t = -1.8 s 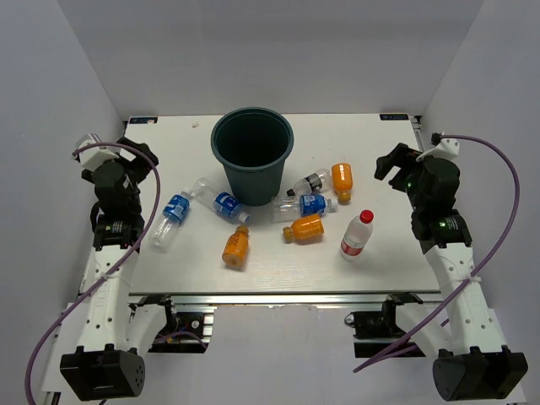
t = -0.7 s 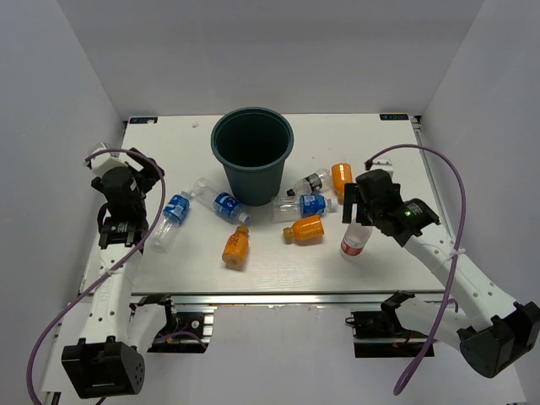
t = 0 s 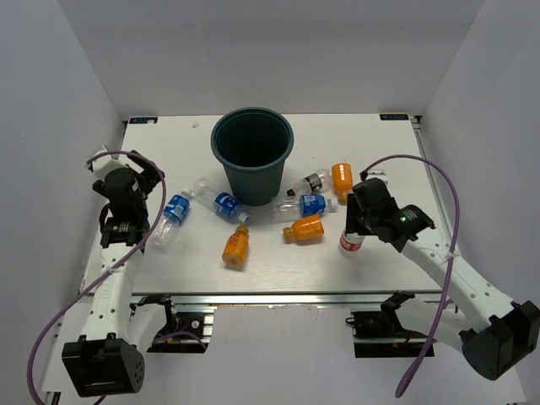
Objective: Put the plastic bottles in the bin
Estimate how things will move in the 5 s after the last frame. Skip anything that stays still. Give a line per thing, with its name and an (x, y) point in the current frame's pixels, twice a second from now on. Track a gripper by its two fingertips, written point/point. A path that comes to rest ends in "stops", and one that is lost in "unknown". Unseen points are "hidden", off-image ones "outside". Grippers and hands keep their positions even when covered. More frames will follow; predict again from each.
clear bottle with red cap: (355, 232) (328, 129) (287, 145) (260, 151) (249, 151) (247, 151) (247, 151) (248, 152) stops
clear bottle with blue label: (170, 219) (170, 219) (170, 219) (173, 223) (176, 225) (180, 169) (201, 112) (252, 135) (263, 159) (261, 170) (261, 170)
orange juice bottle: (342, 181) (342, 181) (342, 181) (342, 181) (342, 181) (342, 181) (342, 181) (342, 181) (342, 181) (343, 181) (346, 170)
robot's left gripper: (128, 181)/(151, 163) (132, 184)/(154, 165) (149, 199)/(171, 182) (161, 210)/(184, 198) (171, 216)/(188, 208) (144, 160)/(162, 149) (209, 80)/(228, 80) (231, 85)/(255, 86) (201, 94)/(229, 90) (171, 200)/(193, 184) (171, 203)/(191, 186)
robot's right gripper: (349, 224)/(367, 224) (325, 128)/(343, 123) (257, 136)/(279, 127) (267, 122)/(291, 109) (306, 167)/(332, 157) (326, 172)/(355, 169) (348, 179)/(375, 180) (345, 180)/(372, 179) (339, 173)/(364, 172) (335, 169)/(359, 170) (339, 174)/(357, 176)

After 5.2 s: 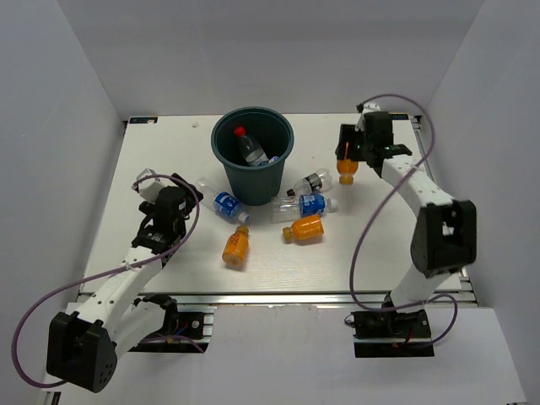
clear bottle with red cap: (251, 149) (251, 149) (255, 147) (256, 146) (256, 146) (256, 146) (256, 146) (257, 146) (259, 145) stops
clear bottle with blue label: (220, 201) (220, 201) (220, 201) (221, 201) (221, 202) (217, 199) (161, 152) (209, 113) (254, 148) (250, 161) (248, 167)
orange juice bottle: (348, 162) (273, 131) (251, 151) (246, 158) (246, 158) (246, 158) (246, 158) (244, 159) (240, 162) stops
robot's left gripper: (171, 204)/(192, 186) (178, 205)/(197, 187) (187, 206)/(206, 189) (201, 203)/(218, 185) (207, 207)/(222, 189) (205, 199)/(216, 185) (139, 158)/(149, 140) (206, 86)/(226, 85) (237, 103)/(260, 114) (189, 123)/(218, 119) (181, 195)/(205, 182)
robot's right gripper: (336, 152)/(355, 152) (256, 118)/(272, 103) (239, 130)/(259, 113) (305, 158)/(332, 150) (329, 185)/(356, 183) (334, 187)/(361, 187) (336, 187)/(364, 187) (324, 195)/(350, 189) (307, 224)/(325, 204) (309, 237)/(318, 213) (306, 235)/(313, 211)

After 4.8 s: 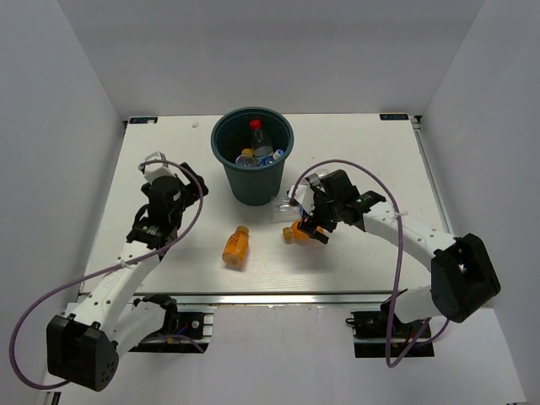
orange juice bottle: (305, 229) (304, 230) (299, 230) (273, 174) (249, 133) (243, 141) (240, 145) stops
orange juice bottle: (236, 246) (236, 246) (236, 246) (236, 246) (236, 246) (236, 246) (238, 246) (240, 216) (242, 158) (240, 135) (235, 148)
robot's left gripper: (176, 190)/(200, 177) (188, 208)/(211, 194) (188, 209)/(210, 196) (191, 210)/(213, 197) (206, 221)/(227, 211) (220, 238)/(240, 230) (230, 248)/(248, 244) (232, 225)/(246, 223) (228, 148)/(243, 147) (227, 130)/(248, 127) (208, 117)/(236, 111)
robot's right gripper: (309, 236)/(317, 212) (309, 242)/(315, 218) (305, 245)/(311, 225) (277, 201)/(286, 177) (244, 147)/(263, 123) (253, 139)/(277, 119) (318, 164)/(345, 157) (340, 177)/(367, 179) (328, 189)/(353, 182) (308, 201)/(322, 179) (303, 208)/(314, 187)

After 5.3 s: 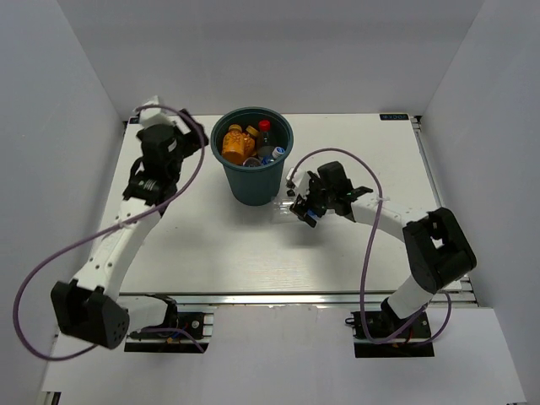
clear bottle with blue label: (303, 208) (301, 212) (282, 185) (256, 121) (251, 114) (248, 111) (248, 111) (250, 116) (258, 132) stops
robot's left gripper: (175, 137)/(202, 126) (163, 187)/(186, 171) (161, 188)/(183, 171) (159, 191)/(182, 174) (156, 191)/(179, 174) (156, 191)/(179, 174) (156, 190)/(180, 173) (159, 190)/(182, 174) stops
robot's right gripper: (299, 217)/(310, 195) (296, 221)/(304, 206) (284, 209)/(291, 187) (258, 131)/(261, 106) (257, 140)/(254, 110) (252, 138)/(252, 107) (239, 98)/(256, 69) (274, 92)/(296, 74) (270, 126)/(287, 105) (307, 112)/(335, 100) (323, 173)/(345, 182)

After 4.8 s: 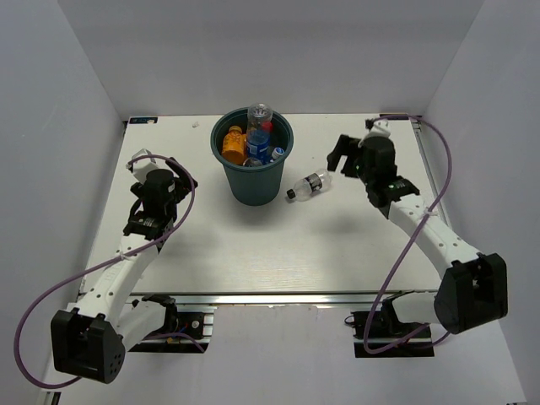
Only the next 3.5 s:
small clear bottle with black label: (310, 185) (310, 185) (310, 185) (296, 146) (255, 123) (246, 149) (247, 155) (247, 155)
robot's right gripper: (329, 156)/(354, 160) (316, 177)/(334, 191) (310, 172)/(323, 185) (308, 131)/(324, 134) (239, 121)/(253, 102) (230, 149)/(241, 121) (243, 123)/(265, 100) (339, 183)/(365, 185)

